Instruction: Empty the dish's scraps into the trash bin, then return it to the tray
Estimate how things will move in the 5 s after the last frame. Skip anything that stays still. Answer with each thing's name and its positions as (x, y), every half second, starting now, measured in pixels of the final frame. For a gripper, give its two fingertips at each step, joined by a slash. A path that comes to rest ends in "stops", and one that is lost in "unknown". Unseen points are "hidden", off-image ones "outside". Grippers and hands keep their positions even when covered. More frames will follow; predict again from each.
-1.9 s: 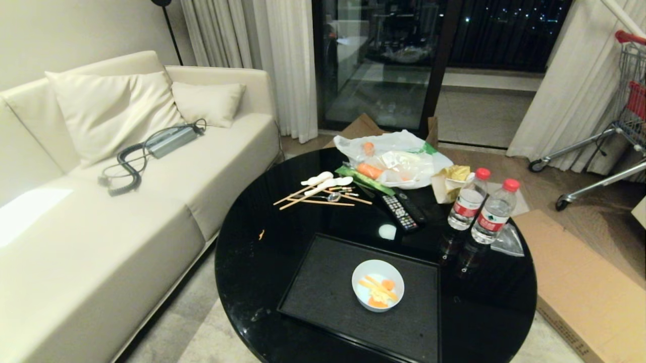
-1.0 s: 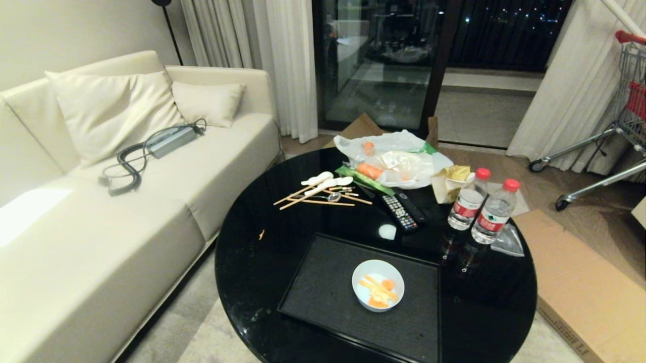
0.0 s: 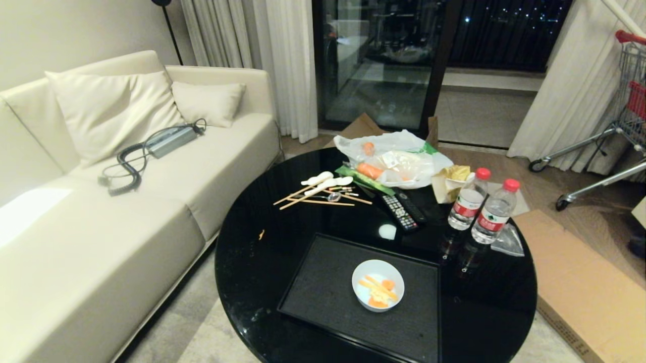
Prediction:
robot's right gripper: (620, 243)/(621, 242) (489, 222)/(490, 222) (426, 242)/(426, 241) (402, 251)/(403, 251) (386, 268)/(409, 257) (378, 271)/(411, 260) (376, 277)/(411, 268) (383, 278)/(419, 270) (389, 282)/(414, 277) (401, 284)/(402, 283) (401, 283)/(402, 283)

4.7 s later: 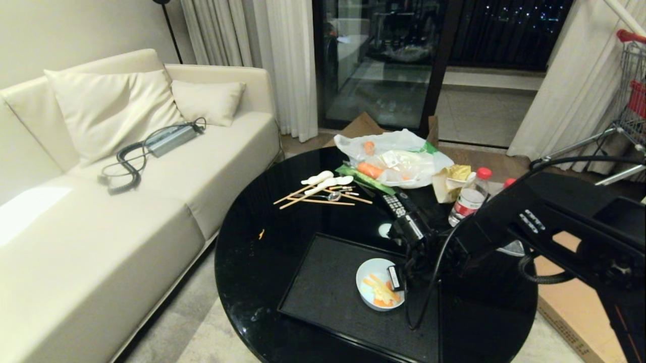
light blue bowl with food scraps: (382, 284) (393, 279) (405, 273) (453, 287) (507, 303) (553, 320) (563, 345) (570, 359) stops
robot's right gripper: (401, 284)/(402, 284) (402, 277)/(403, 277) (424, 271)/(425, 271) (476, 266)/(477, 266) (530, 303)/(532, 303) (581, 333)/(583, 334) outside outside outside outside outside

